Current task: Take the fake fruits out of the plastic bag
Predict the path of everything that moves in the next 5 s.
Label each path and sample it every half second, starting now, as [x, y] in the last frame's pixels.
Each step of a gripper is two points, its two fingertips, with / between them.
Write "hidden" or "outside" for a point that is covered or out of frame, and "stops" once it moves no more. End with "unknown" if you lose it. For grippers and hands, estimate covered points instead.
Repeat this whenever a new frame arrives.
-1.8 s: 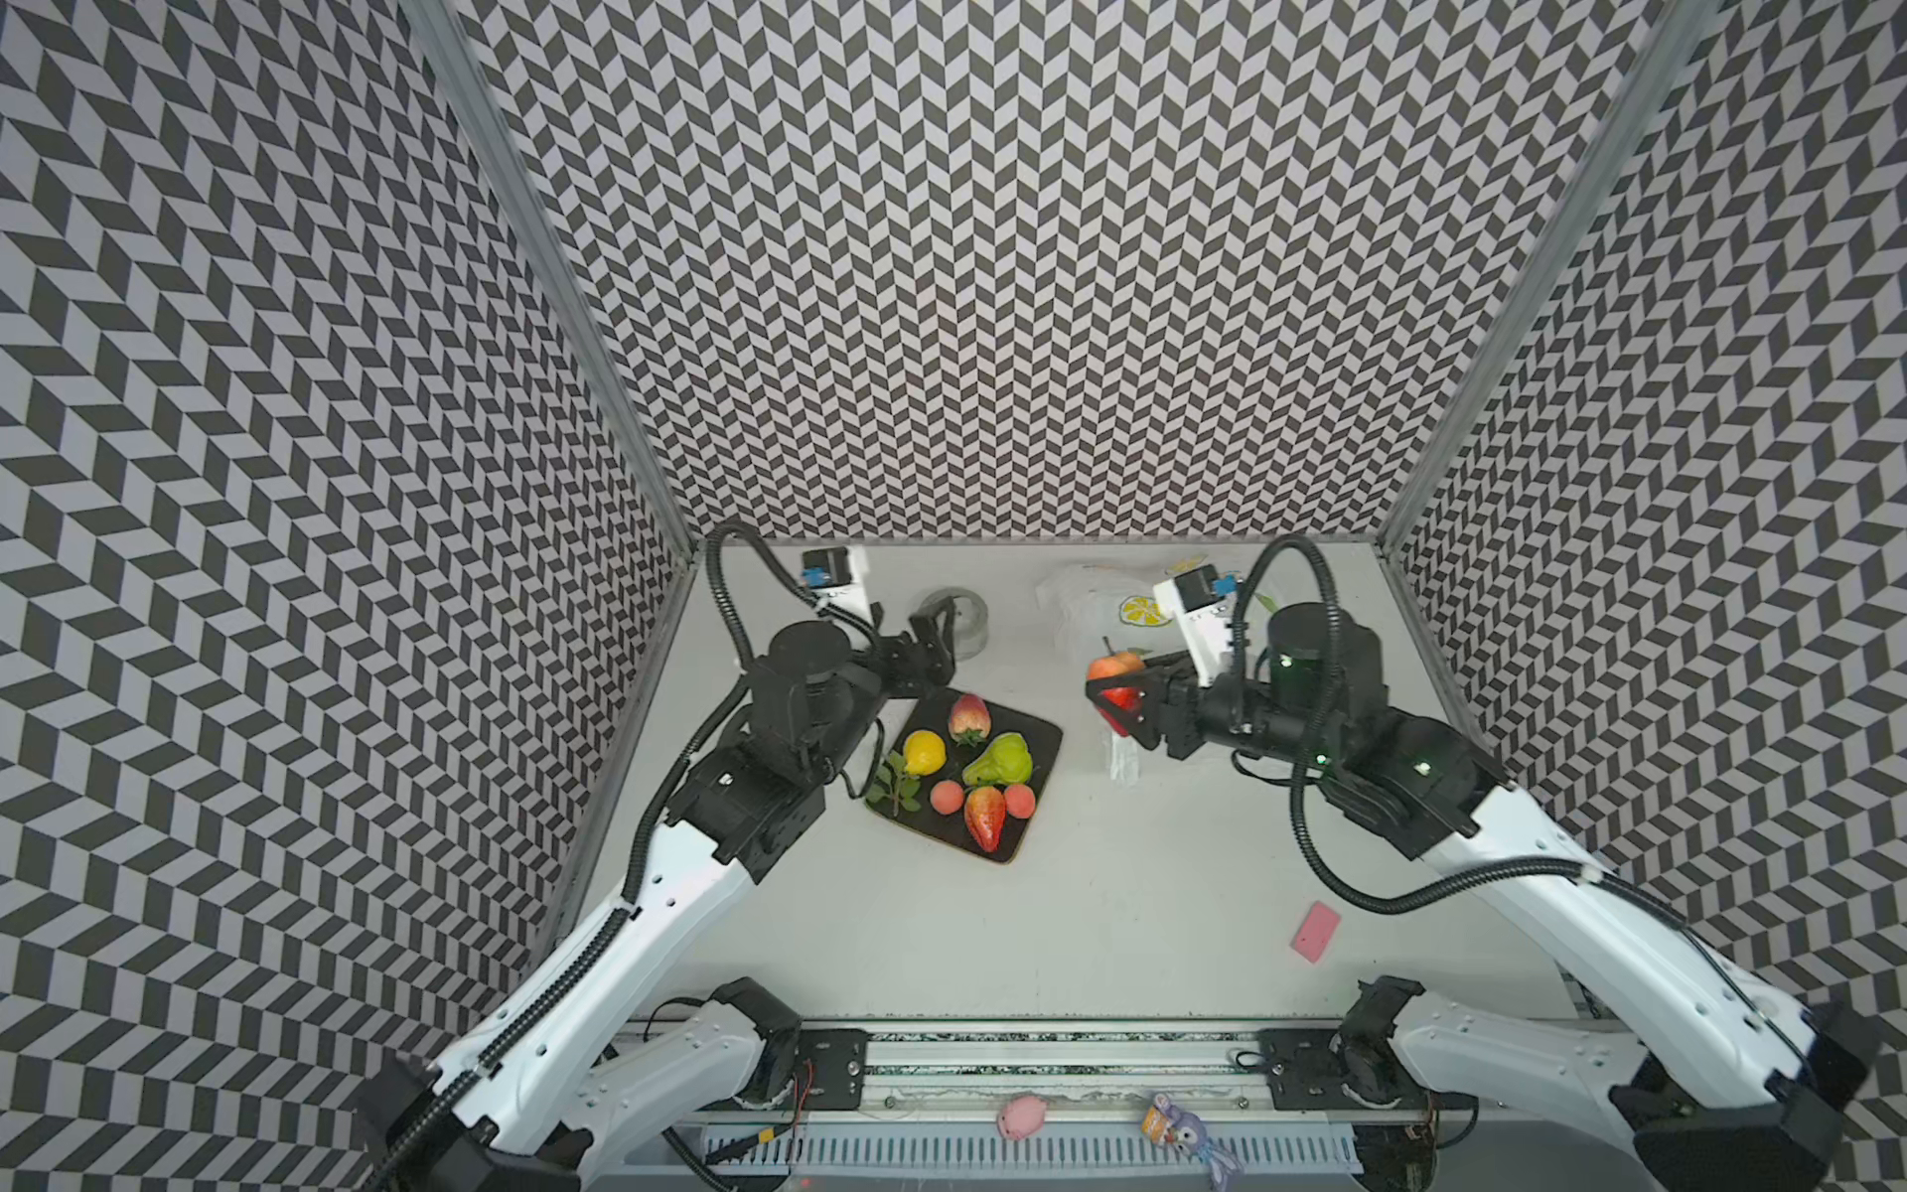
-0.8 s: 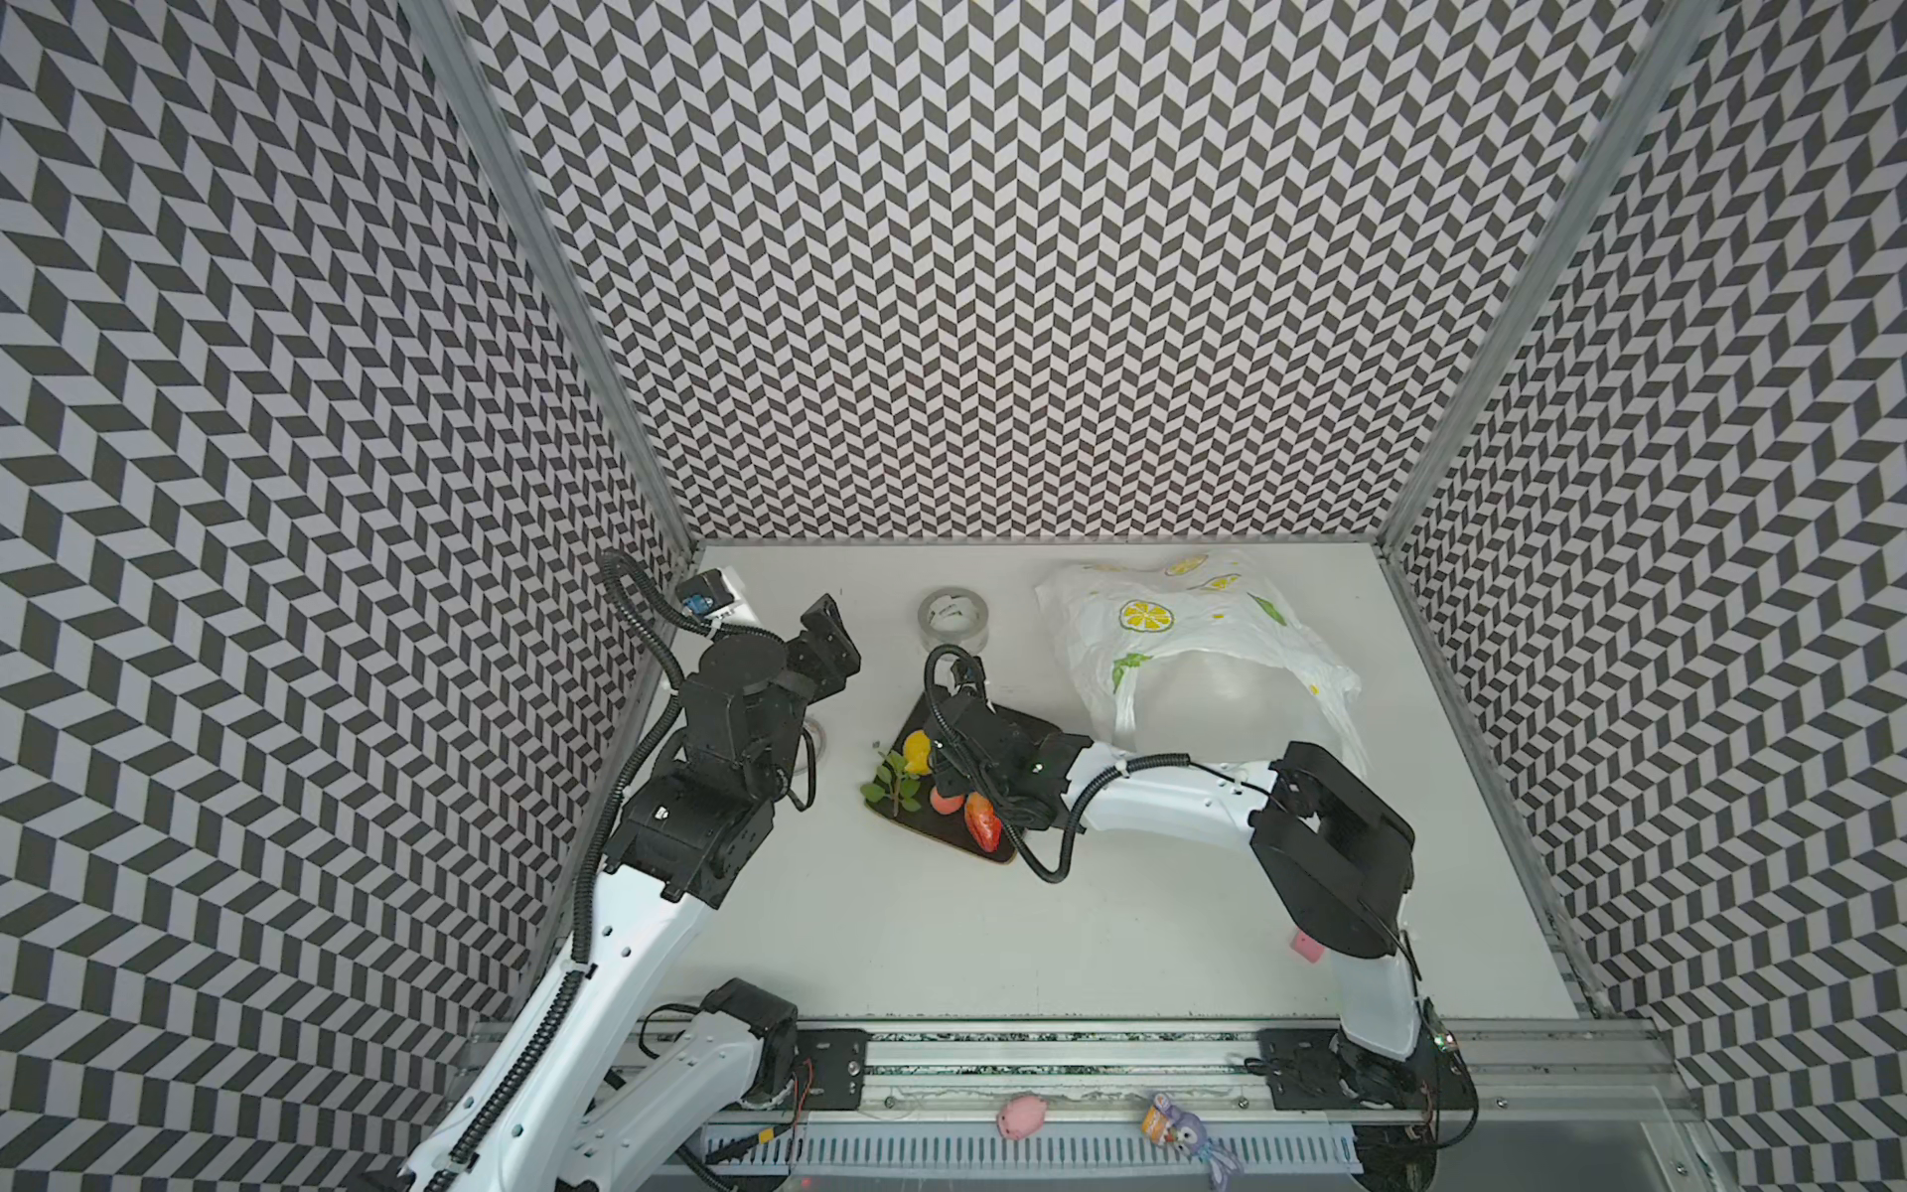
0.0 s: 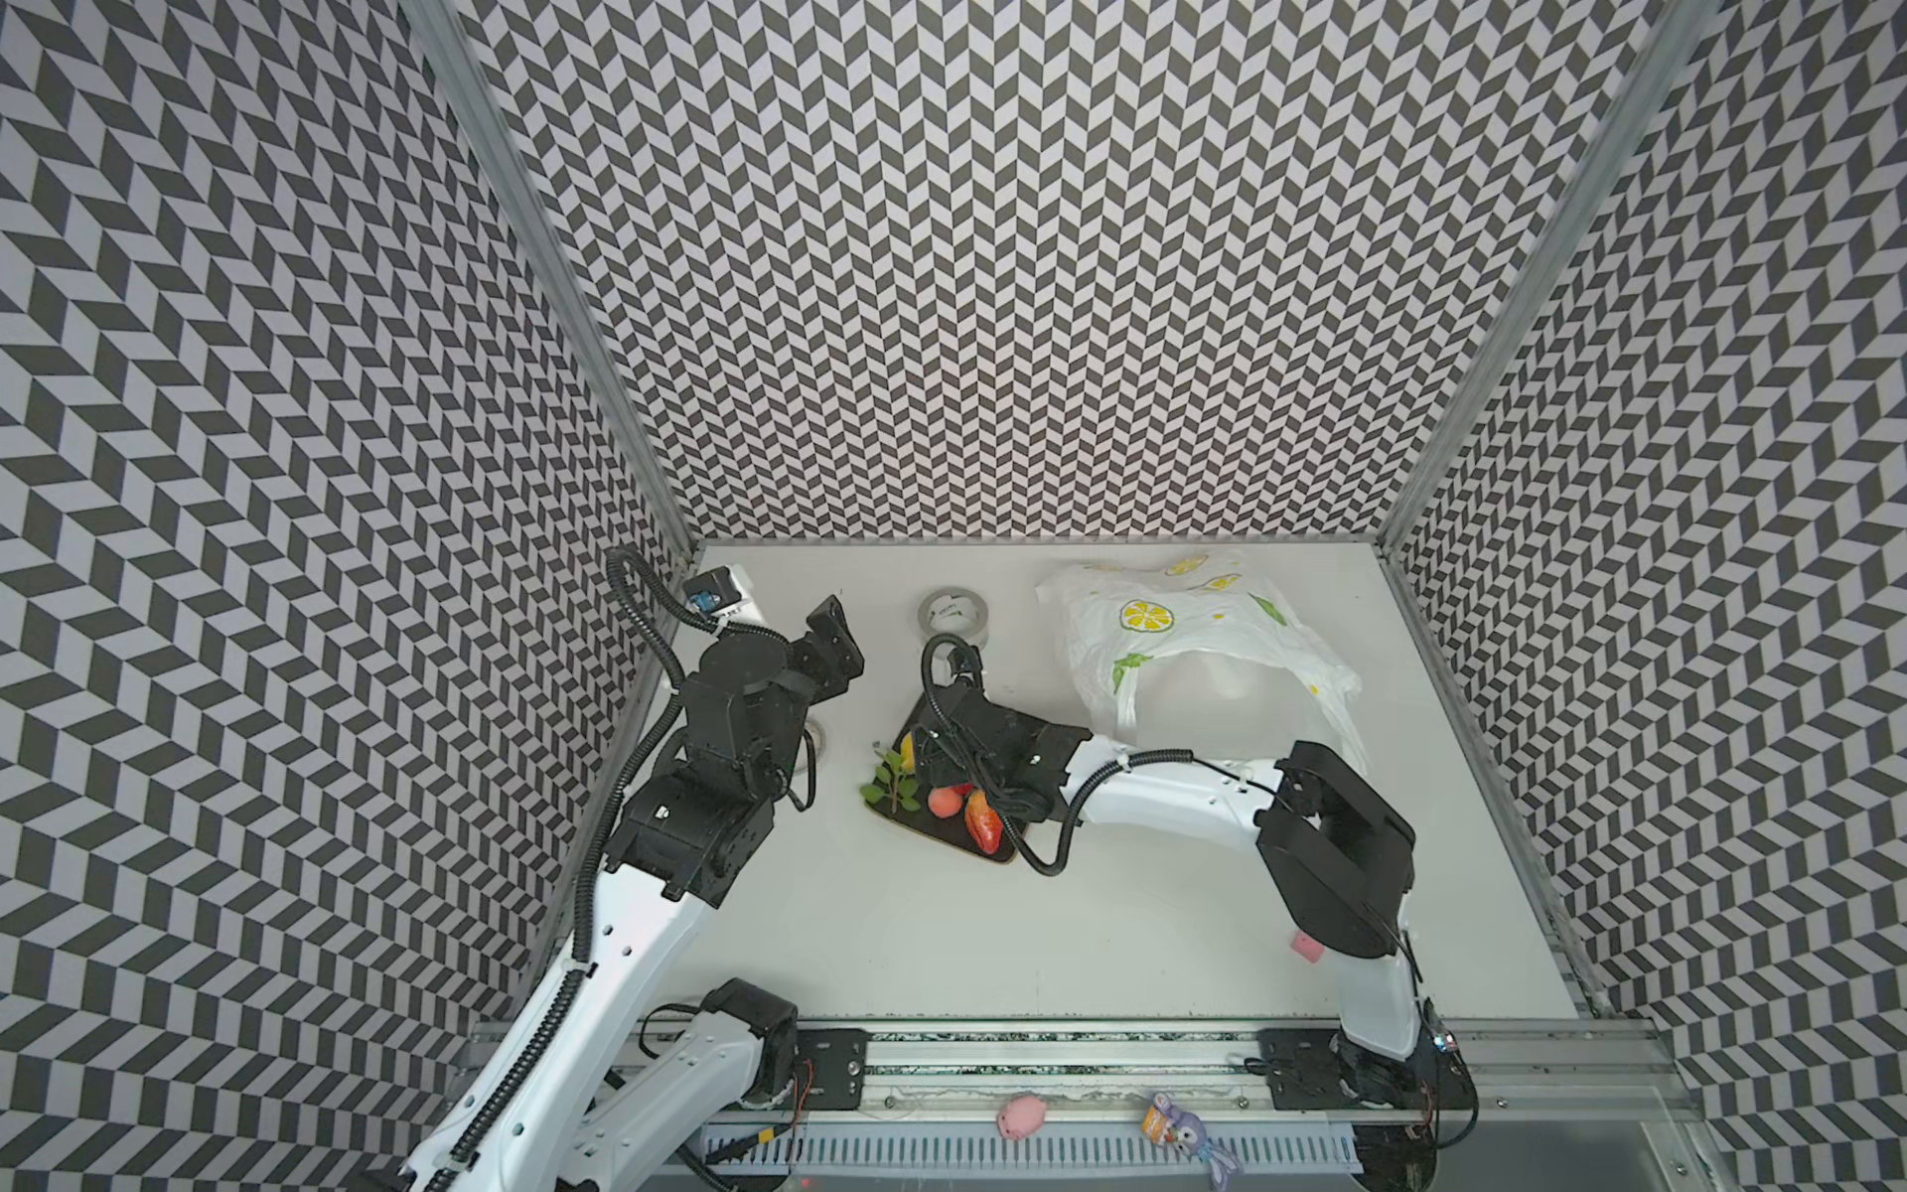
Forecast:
left gripper: [834, 596]/[861, 659] [930, 631]/[942, 690] [1025, 666]/[1022, 721] [1102, 691]/[1093, 746] [1165, 709]/[1156, 769] [1156, 724]/[1132, 769] [1153, 721]/[1134, 766] [1150, 735]/[1129, 778] [1150, 749]/[1122, 800] [1151, 722]/[1119, 784] [1101, 618]/[1086, 678]
right gripper: [927, 745]/[942, 784] [1027, 761]/[1045, 806] [1128, 777]/[1148, 828] [1173, 792]/[1192, 840] [1180, 805]/[1198, 843] [1168, 784]/[1186, 825] [1154, 745]/[1164, 781] [1148, 732]/[1152, 766] [1147, 716]/[1153, 747] [1157, 690]/[1163, 724] [1171, 673]/[1180, 712]

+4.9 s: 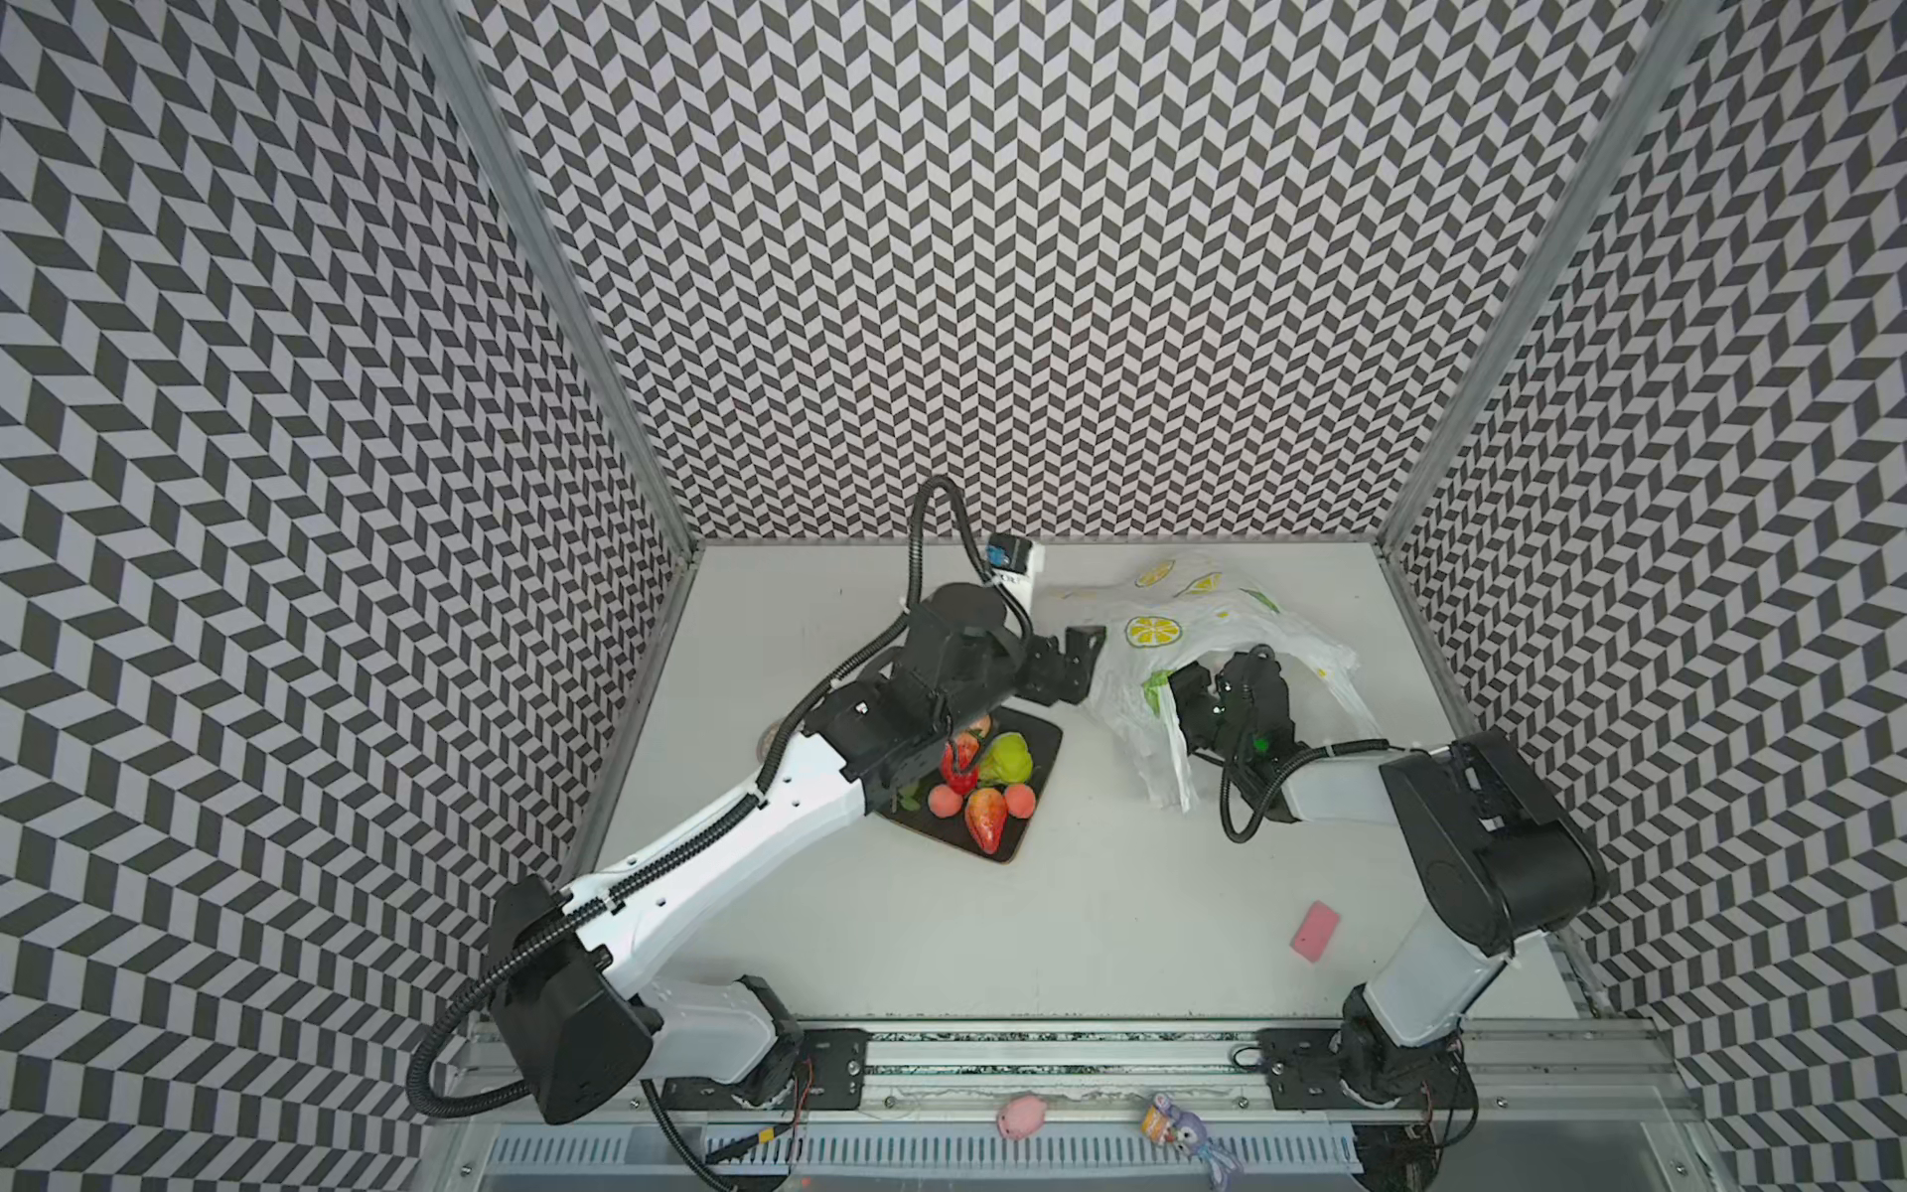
left gripper: [1105, 629]/[1088, 691] [1083, 575]/[1082, 624] [1065, 548]/[1072, 589] [1060, 575]/[1060, 605] [1055, 602]/[1049, 620] [1104, 603]/[1098, 612] [1148, 593]/[1144, 602] [1129, 614]/[1123, 623] [1128, 622]/[1122, 631] stops
right gripper: [1171, 673]/[1180, 712] [1171, 672]/[1180, 710] [1169, 671]/[1178, 709] [1161, 672]/[1171, 708] [1153, 673]/[1165, 706] [1231, 682]/[1227, 715] [1286, 676]/[1281, 712] [1254, 656]/[1251, 694] [1243, 644]/[1242, 683] [1236, 639]/[1235, 677] [1250, 662]/[1244, 697]

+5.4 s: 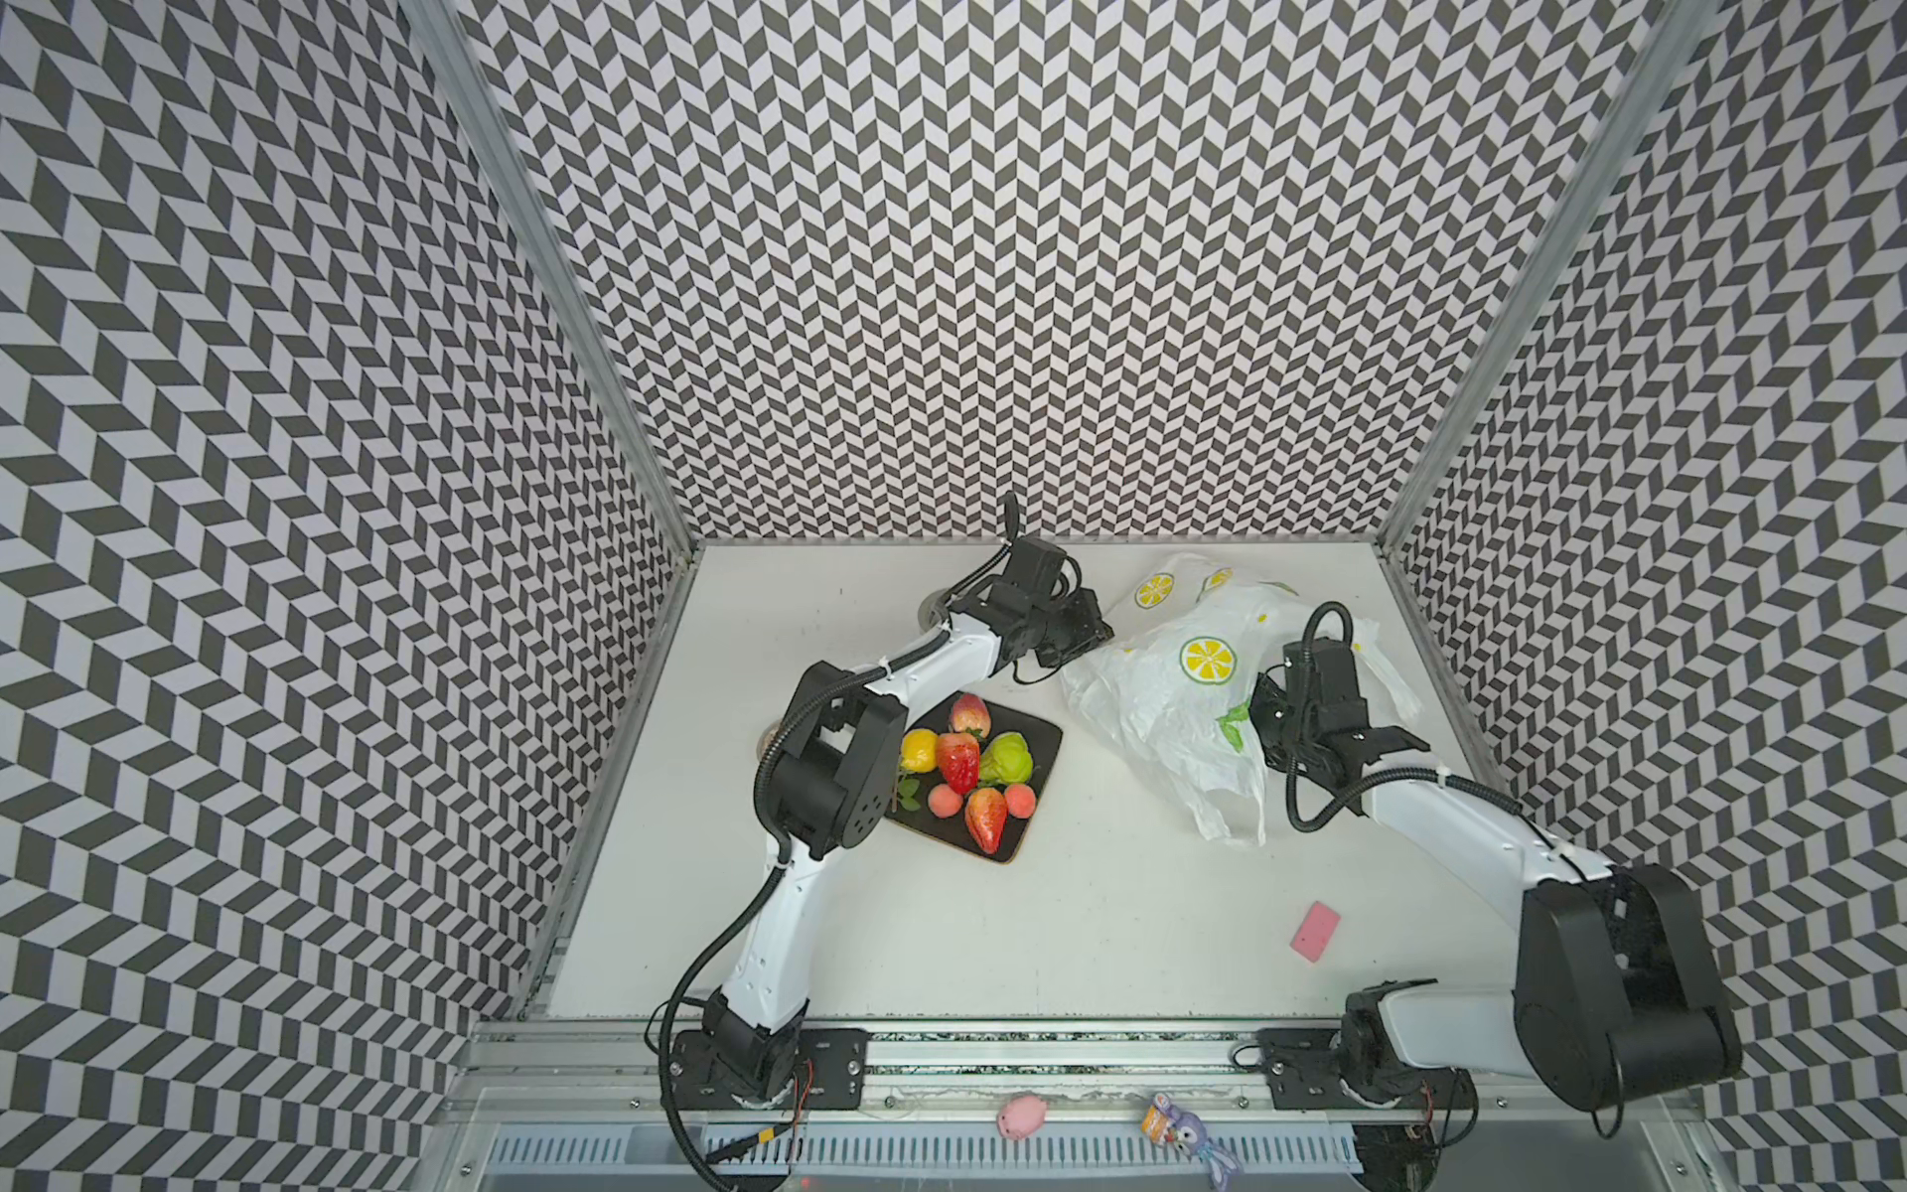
red fake fruit: hidden hidden [1335, 760] [1384, 694] [1289, 645] [1073, 687] [1001, 753] [987, 768] stops
left gripper: [1111, 632]/[1105, 641] [1109, 626]/[1102, 635] [1123, 605]/[1114, 620] [1096, 522]/[1099, 554] [982, 504]/[997, 548] [857, 565]/[880, 609] [842, 584]/[868, 631] [840, 587]/[867, 635] [840, 585]/[867, 633] [837, 595]/[864, 644] [827, 628]/[854, 680]
right gripper: [1260, 679]/[1251, 712] [1245, 718]/[1257, 751] [1341, 739]/[1335, 781] [1392, 673]/[1388, 721] [1298, 622]/[1302, 670] [1074, 666]/[1082, 708] [1006, 727]/[1013, 764] [991, 743]/[995, 781] [988, 741]/[992, 784] [1045, 708]/[1056, 768] [1171, 677]/[1192, 748]

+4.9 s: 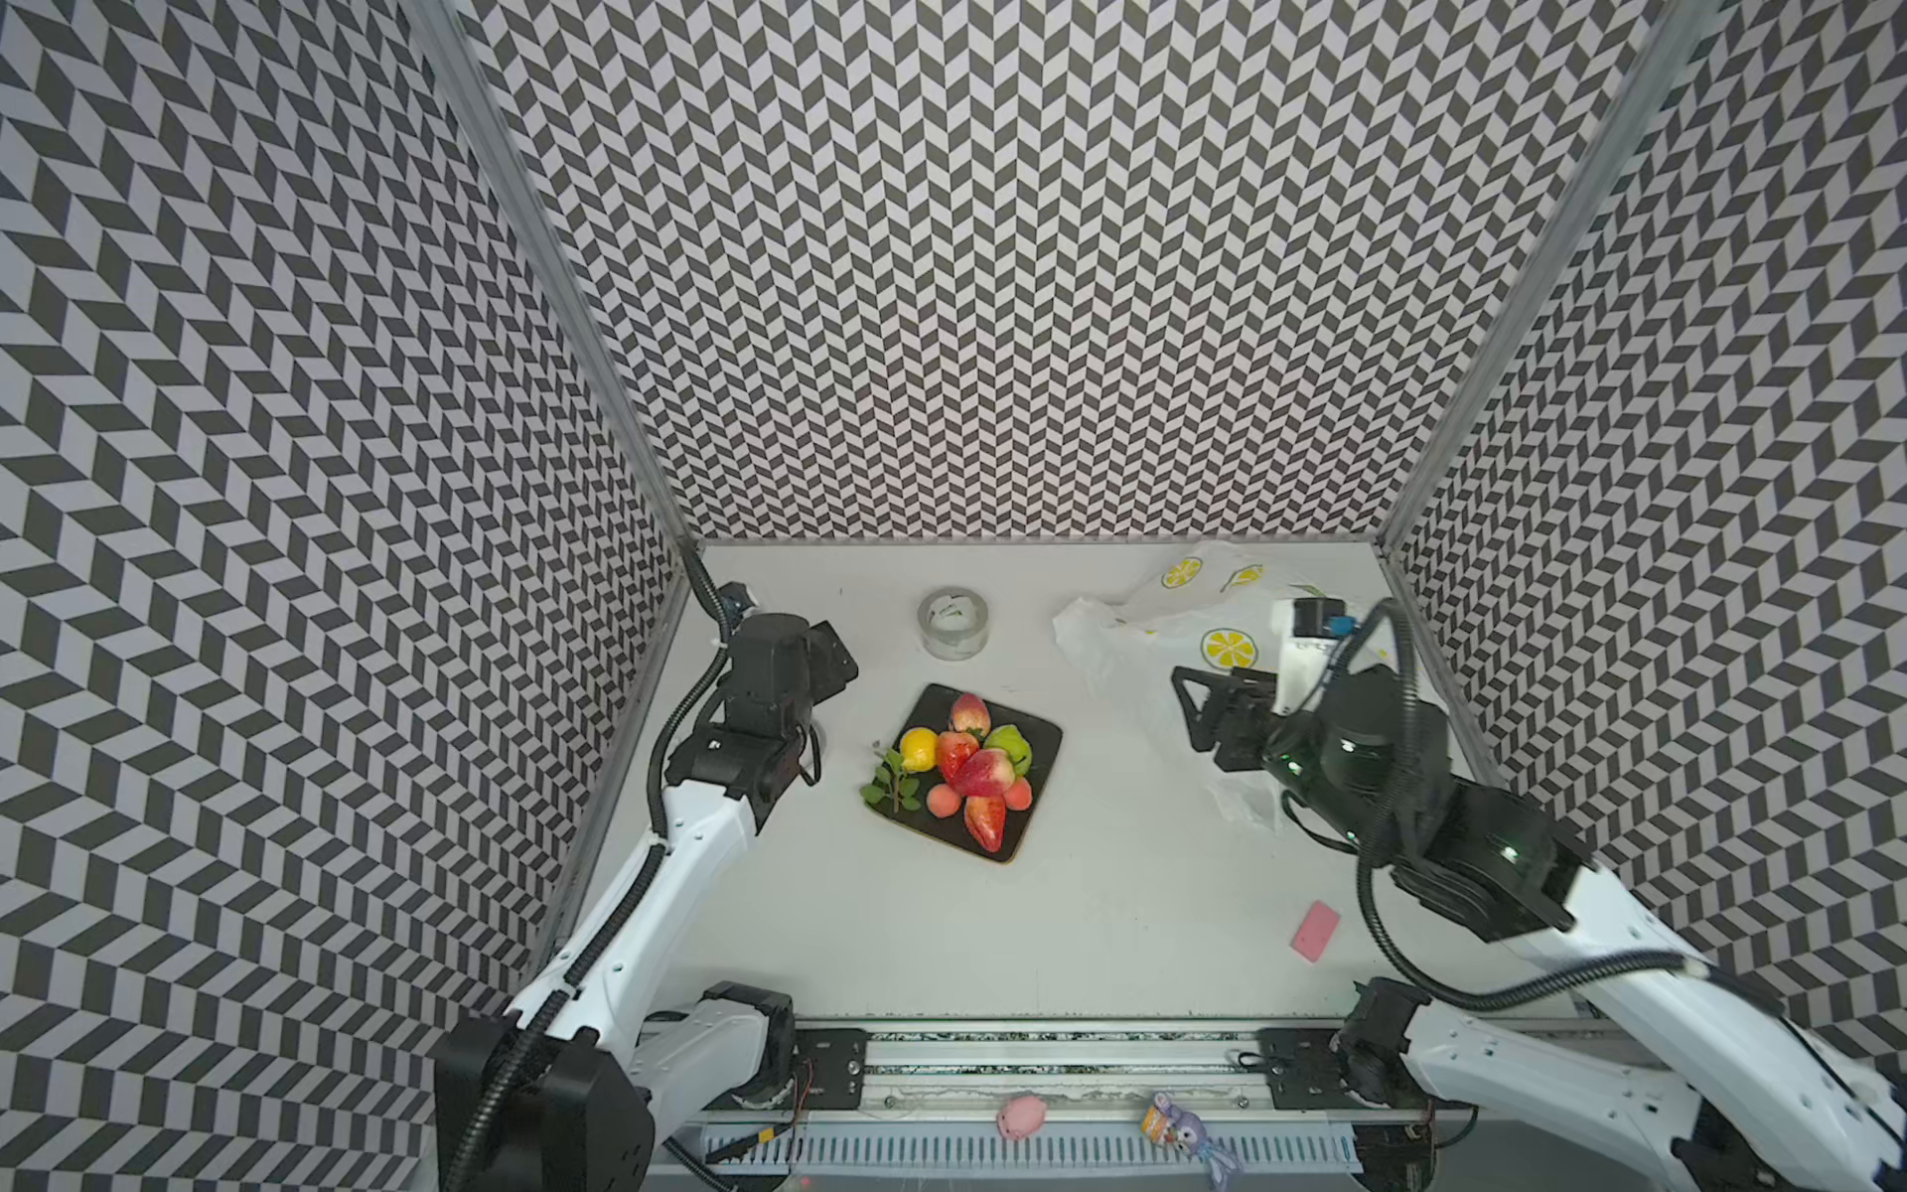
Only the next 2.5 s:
white plastic bag with lemon print: [1236, 659] [1243, 644] [1272, 627] [1292, 614] stops
left gripper: [828, 623]/[855, 673] [822, 650]/[851, 705] [830, 681]/[855, 740] [837, 701]/[856, 763] [840, 693]/[856, 756] [831, 682]/[849, 748]
right gripper: [1171, 670]/[1195, 745] [1169, 702]/[1178, 760] [1220, 706]/[1219, 757] [1265, 682]/[1259, 738] stops

